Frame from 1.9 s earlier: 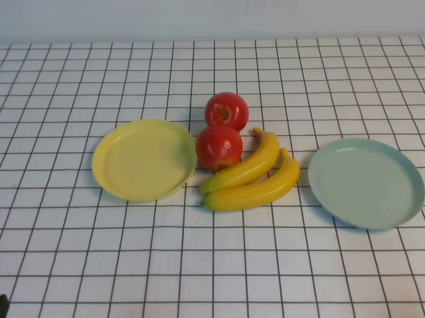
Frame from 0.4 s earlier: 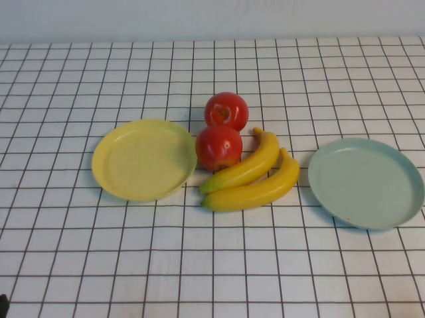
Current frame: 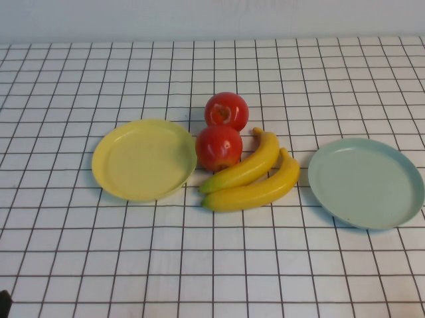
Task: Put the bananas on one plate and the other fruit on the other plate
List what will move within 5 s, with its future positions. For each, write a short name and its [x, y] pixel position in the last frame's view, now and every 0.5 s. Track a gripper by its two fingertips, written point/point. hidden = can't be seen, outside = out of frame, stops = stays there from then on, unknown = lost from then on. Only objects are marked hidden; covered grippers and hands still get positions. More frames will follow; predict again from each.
red apple: [226, 113] [226, 113] [226, 113] [226, 113] [226, 113] [226, 113] [227, 114] [229, 117] [232, 119] stops
robot's left gripper: [9, 302]/[9, 302] outside [23, 238]/[24, 238] [81, 200]/[81, 200] [145, 139]/[184, 158] [203, 126]/[240, 142] [214, 131]/[248, 147] [208, 123]/[242, 140] [153, 87]/[194, 104] [192, 121]/[229, 142] [212, 141]/[245, 162]

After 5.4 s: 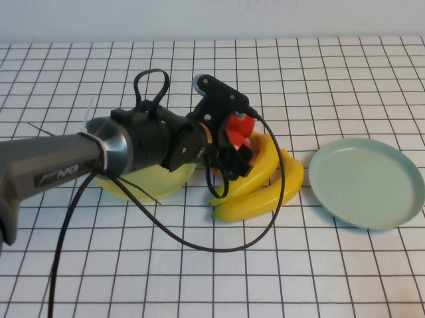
red apple: [228, 153] [188, 154] [149, 156] [117, 157] [114, 155] [112, 153] [111, 155] [113, 160] [114, 164] [115, 165] [117, 166]
red apple: [233, 122] [230, 124] [226, 127] [223, 129] [223, 130] [223, 131] [223, 131] [225, 132] [230, 133] [223, 114] [209, 102]
robot's left gripper: [216, 140]/[246, 159] [196, 96]/[228, 117] [100, 147]/[136, 155] [100, 148]/[137, 159] [107, 128]/[145, 137] [92, 150]/[132, 155] [121, 61]/[166, 80] [204, 100]/[238, 123] [222, 117]/[251, 138] [225, 122]/[248, 135] [178, 91]/[204, 106]

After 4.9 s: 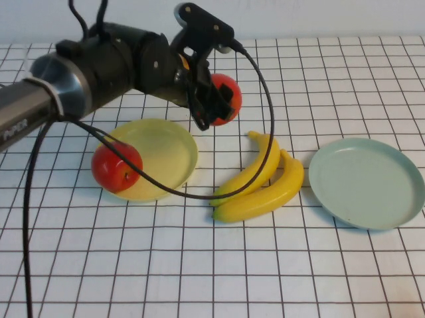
red apple: [217, 99] [179, 114] [150, 123] [141, 124] [145, 124] [143, 125] stops
robot's left gripper: [200, 87]/[226, 105] [138, 121]/[172, 133] [138, 91]/[170, 104] [108, 100]/[108, 100] outside outside outside outside stops

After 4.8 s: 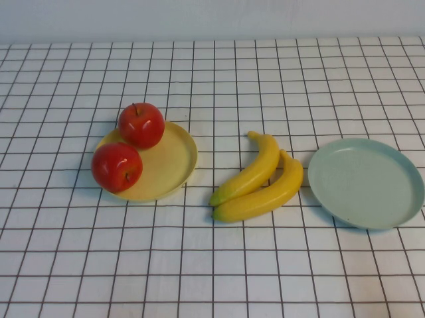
yellow banana: [251, 172] [251, 172] [251, 172] [251, 172] [250, 171] [244, 165] [229, 156] [217, 151] [206, 150] stops
yellow banana: [265, 193] [265, 193] [265, 193] [265, 193] [265, 193] [258, 185] [245, 175] [271, 164] [321, 152] [402, 182] [398, 180]
robot's right gripper: outside outside [405, 266]/[405, 266] [319, 202]/[324, 200] [270, 194]/[302, 193] [257, 186]/[287, 190] [241, 169]/[269, 177] [244, 171]/[271, 181] [287, 131]/[309, 131] [396, 171]/[421, 170] [385, 169]/[408, 168]

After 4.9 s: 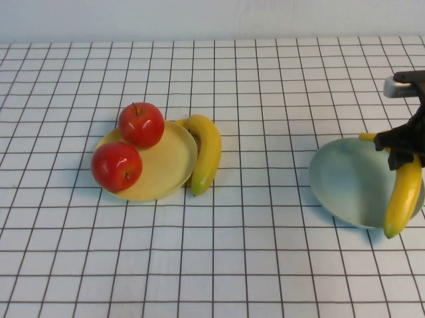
red apple: [117, 167] [117, 167] [117, 167] [117, 167] [112, 171] [107, 174] [104, 176] stops
red apple: [141, 125] [141, 125] [141, 125] [141, 125] [141, 128] [141, 131] [140, 133] [138, 133] [135, 133] stops
yellow banana: [204, 150] [204, 150] [204, 150] [204, 150] [246, 153] [288, 155] [319, 162] [335, 173] [350, 184] [352, 188] [353, 187]
yellow banana: [400, 180] [389, 178] stops
yellow plate: [146, 160] [146, 160] [146, 160] [146, 160] [142, 164] [138, 168] [135, 170] stops
robot's right gripper: [390, 168]/[412, 166] [367, 140]/[391, 138] [260, 120]/[282, 116] [205, 142]/[229, 137] [200, 150]/[221, 146] [244, 123]/[264, 119] [337, 172]/[360, 172] [339, 167]/[372, 167] [383, 46]/[385, 46] outside outside

